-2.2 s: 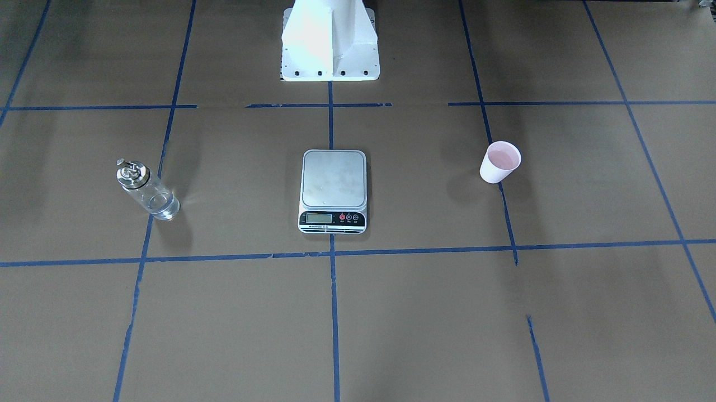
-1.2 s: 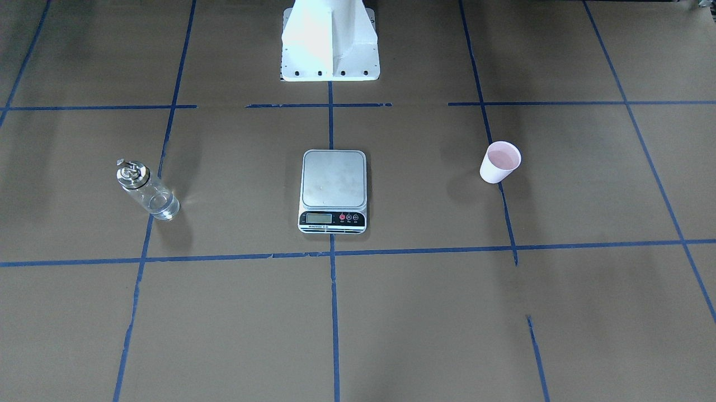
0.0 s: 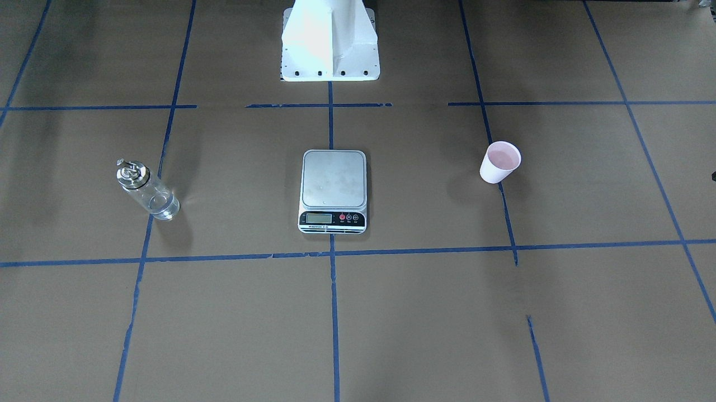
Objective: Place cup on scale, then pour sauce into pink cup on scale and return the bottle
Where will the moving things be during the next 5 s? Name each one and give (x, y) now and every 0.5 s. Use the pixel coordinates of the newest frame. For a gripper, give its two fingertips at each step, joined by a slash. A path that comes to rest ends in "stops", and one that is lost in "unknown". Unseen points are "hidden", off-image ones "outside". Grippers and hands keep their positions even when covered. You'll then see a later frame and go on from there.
pink cup: (500, 162) (500, 162) (500, 162) (500, 162) (500, 162) (497, 160) (481, 162) (422, 165) (370, 169) (343, 174) (340, 174)
right gripper: outside outside outside (538, 162)/(562, 166) (518, 160)/(536, 163) (512, 157)/(520, 158) (496, 159)/(501, 160) (437, 162)/(442, 164) (385, 166)/(390, 169) (359, 170)/(365, 173) (362, 162)/(384, 167)

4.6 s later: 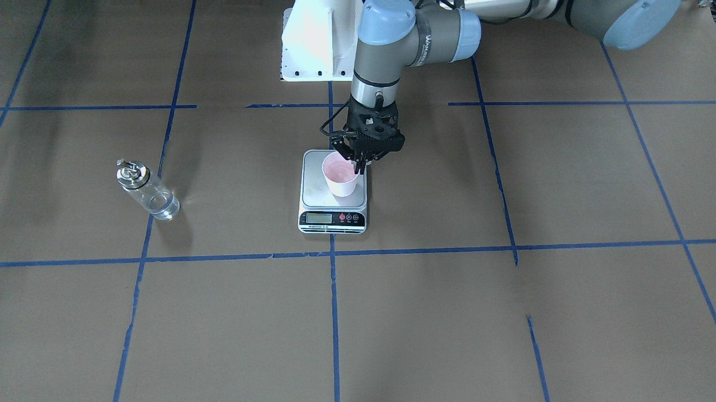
left gripper: outside outside outside outside (56, 153)/(103, 137) (84, 147)/(131, 135) (117, 140)/(165, 132) (124, 155)/(176, 149) (129, 172)/(184, 168) (131, 185)/(187, 181) (129, 191)/(182, 187)
right gripper: (356, 171)/(361, 173) (363, 161)/(388, 167) (370, 152)/(414, 160) (501, 158)/(540, 165) (666, 169)/(693, 173) outside outside outside outside outside outside

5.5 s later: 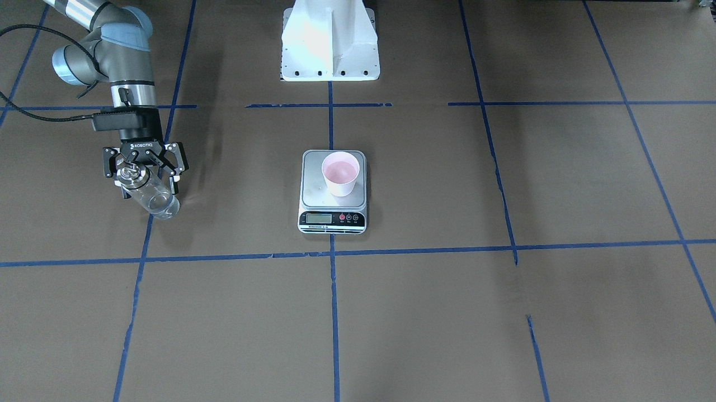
clear glass bottle with metal spout: (149, 191) (148, 191) (147, 190) (157, 181) (183, 181) (210, 182) (234, 183) (257, 186) (265, 186) (262, 183) (260, 181)
left gripper: (126, 198)/(177, 193) (126, 200)/(170, 196) (126, 202)/(164, 198) (137, 194)/(178, 189) (164, 191)/(204, 191) (192, 190)/(230, 193) (223, 189)/(254, 196) (257, 190)/(274, 199) (272, 188)/(280, 200) (270, 185)/(274, 198) (268, 186)/(271, 197)

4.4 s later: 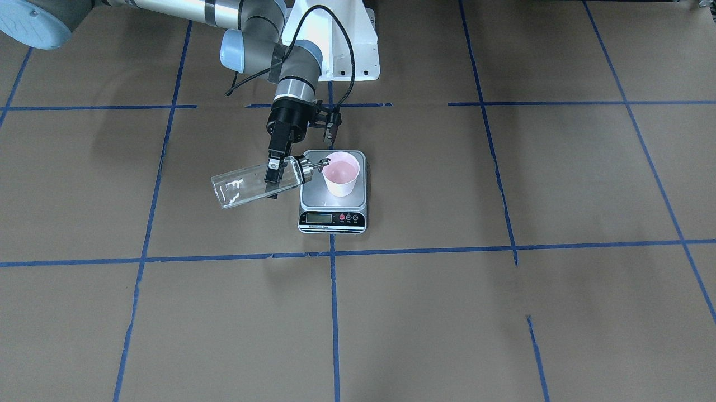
clear glass bottle with metal spout: (262, 183) (261, 181) (260, 180) (260, 179) (261, 179) (261, 179) (261, 179) (263, 178) (270, 176) (280, 174) (266, 178)
left gripper: (271, 185)/(274, 198) (268, 186)/(272, 197) (266, 186)/(270, 196) (268, 185)/(270, 195) (270, 183)/(271, 194) (269, 184)/(271, 194) (268, 184)/(272, 194) (268, 183)/(276, 194) (268, 183)/(285, 190) (267, 184)/(300, 183) (248, 190)/(287, 184)

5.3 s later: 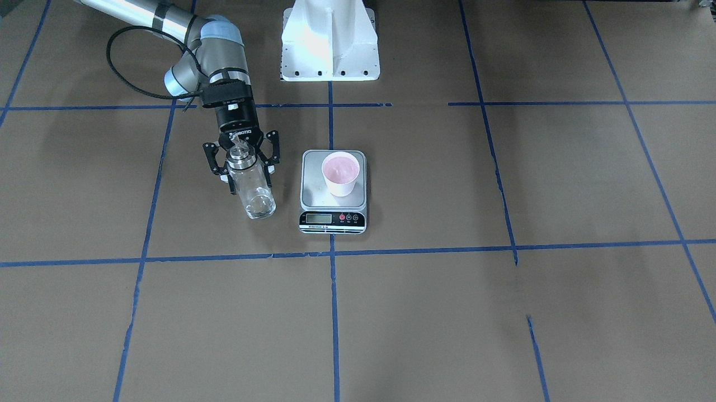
clear glass bottle with metal spout: (251, 182) (201, 192) (181, 190) (165, 187) (160, 187) (159, 187) (159, 188) (157, 188) stops
left gripper: (233, 194)/(271, 188) (182, 204)/(220, 198) (162, 203)/(200, 197) (145, 200)/(184, 196) (140, 199)/(179, 196) (139, 199)/(178, 196) (139, 200)/(178, 197) (136, 200)/(175, 198) (133, 201)/(173, 198) (130, 200)/(173, 197) (125, 197)/(177, 194)

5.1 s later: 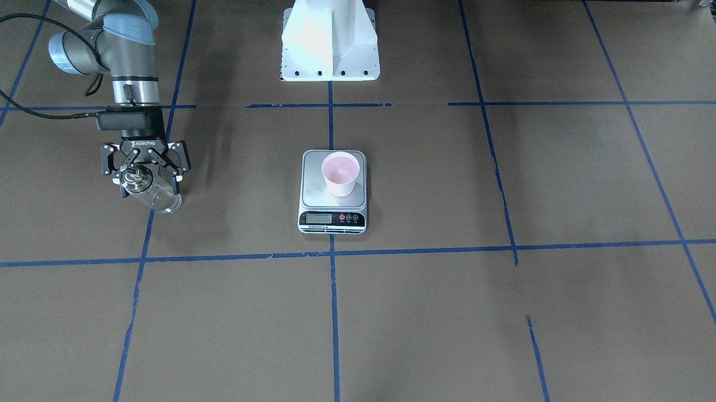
left gripper: (124, 197)/(178, 193) (121, 195)/(174, 192) (118, 188)/(170, 186) (112, 175)/(163, 172) (106, 161)/(156, 157) (90, 154)/(133, 150) (49, 165)/(75, 158) (8, 176)/(16, 166) outside outside outside

